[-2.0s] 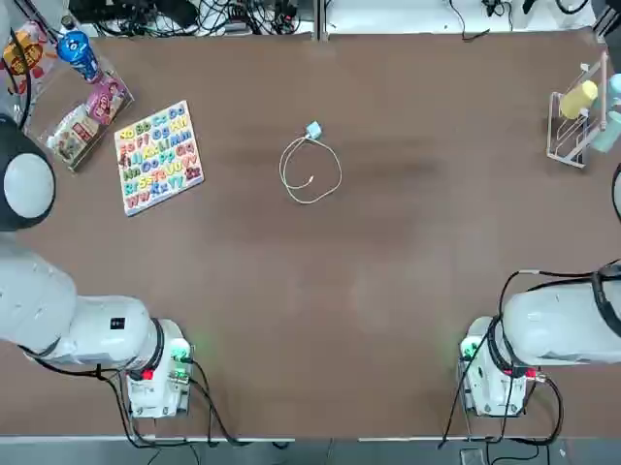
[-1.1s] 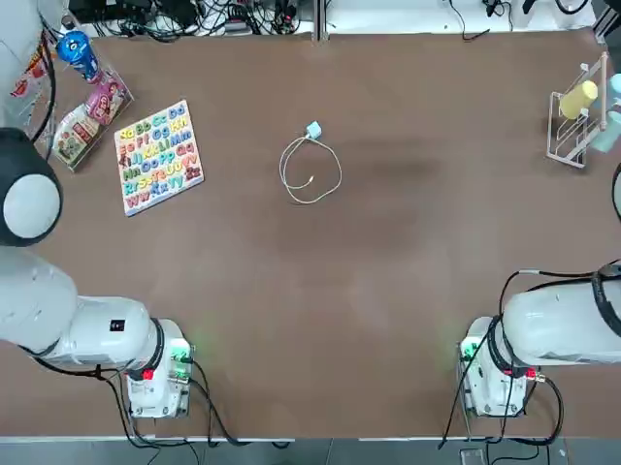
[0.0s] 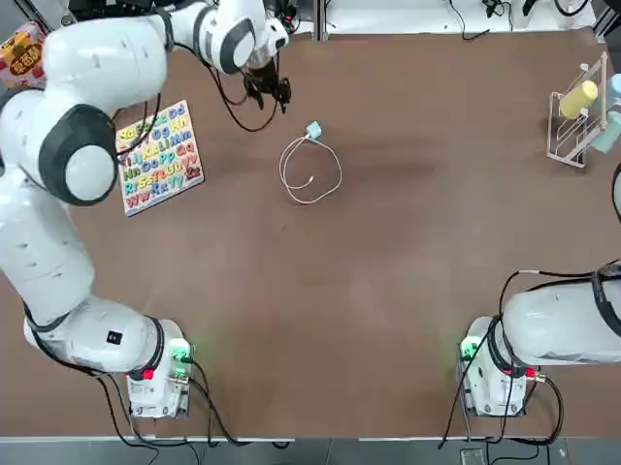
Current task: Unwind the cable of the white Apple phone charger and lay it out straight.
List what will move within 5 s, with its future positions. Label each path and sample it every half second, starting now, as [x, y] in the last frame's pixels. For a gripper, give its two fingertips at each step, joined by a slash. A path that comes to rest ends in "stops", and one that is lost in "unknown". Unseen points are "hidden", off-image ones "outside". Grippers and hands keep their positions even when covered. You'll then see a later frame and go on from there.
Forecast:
left gripper: [262, 109]/[283, 113] [270, 130]/[287, 136] [275, 141]/[290, 147] [278, 148]/[292, 154] [278, 143]/[291, 149] [277, 140]/[290, 146] [278, 145]/[290, 149] [281, 150]/[290, 153] [283, 152]/[287, 153] [280, 150]/[283, 151] [270, 150]/[273, 151]
right gripper: [489, 16]/[525, 15] [479, 22]/[515, 28] [464, 26]/[497, 43] [461, 27]/[493, 46] [446, 35]/[476, 54] [425, 48]/[454, 66] [421, 49]/[450, 68] [423, 48]/[451, 68] [423, 48]/[451, 68] [421, 49]/[448, 69] [406, 55]/[430, 77]

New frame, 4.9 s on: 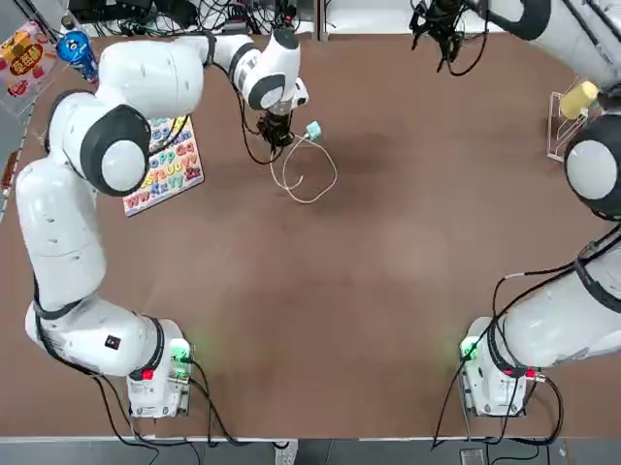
phone charger with white cable: [306, 164] [294, 162] [290, 170] [289, 177] [291, 184] [298, 194] [304, 208] [306, 215] stops
left gripper: [273, 151]/[276, 152] [259, 146]/[262, 147] [258, 164]/[261, 165] [258, 181]/[261, 182] [265, 190]/[268, 191] [274, 206]/[278, 207] [284, 232]/[288, 233] [288, 246]/[292, 247] [291, 248]/[295, 249] stops
right gripper: [412, 50]/[438, 72] [381, 72]/[402, 96] [375, 73]/[394, 98] [367, 76]/[385, 101] [352, 83]/[370, 107] [334, 96]/[349, 119] [316, 107]/[329, 129] [309, 114]/[322, 135] [308, 118]/[320, 138] [307, 121]/[319, 140] [307, 125]/[319, 142]

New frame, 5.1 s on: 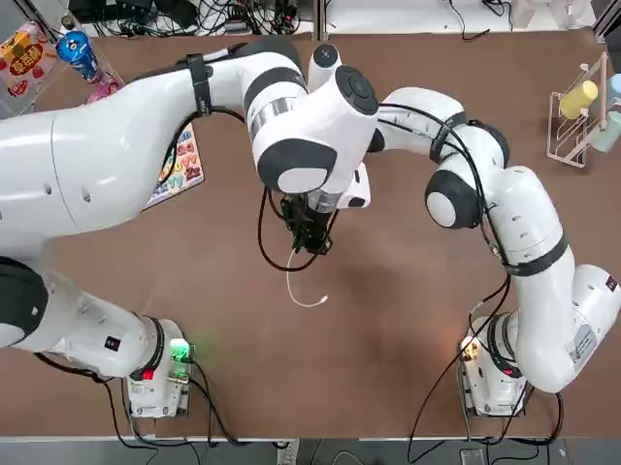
phone charger with white cable: [309, 219] [309, 219] [309, 219] [310, 218] [310, 218] [311, 212] [312, 206] [313, 200] [317, 194] [319, 191] [321, 191]
left gripper: [294, 250]/[298, 251] [294, 250]/[298, 251] [294, 250]/[298, 251] [294, 250]/[298, 251] [294, 250]/[298, 251] [294, 245]/[298, 246] [293, 241]/[297, 242] [294, 236]/[298, 237] [297, 232]/[301, 232] [300, 227]/[304, 228] [302, 228]/[306, 229]
right gripper: [308, 126]/[319, 142] [309, 128]/[318, 140] [309, 128]/[319, 139] [309, 127]/[320, 139] [310, 127]/[320, 138] [311, 118]/[323, 127] [313, 110]/[326, 117] [315, 101]/[329, 106] [319, 93]/[332, 95] [320, 89]/[334, 90] [320, 89]/[335, 90]

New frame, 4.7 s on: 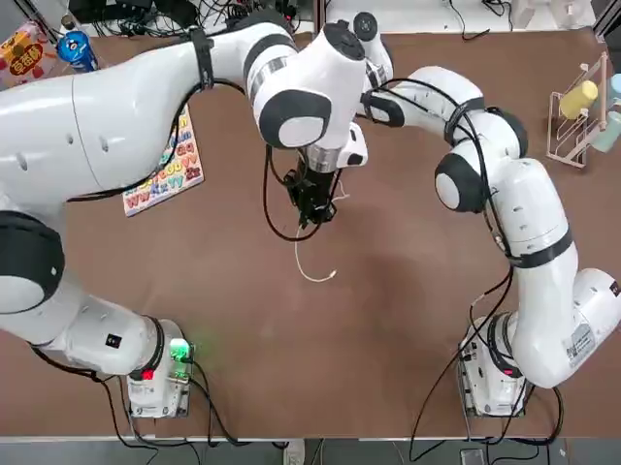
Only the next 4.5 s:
left gripper: [301, 226]/[305, 227] [303, 230]/[307, 231] [305, 234]/[309, 235] [296, 211]/[313, 216] [288, 187]/[318, 197] [260, 152]/[299, 161] [205, 98]/[245, 99] [155, 59]/[196, 54] [118, 45]/[159, 39] [86, 33]/[125, 25]
right gripper: [320, 89]/[334, 90] [319, 89]/[335, 90] [318, 88]/[337, 90] [340, 71]/[361, 74] [362, 55]/[385, 58] [398, 39]/[425, 41] [457, 25]/[487, 22] [496, 15]/[530, 8] [509, 10]/[548, 7] [516, 9]/[555, 8]

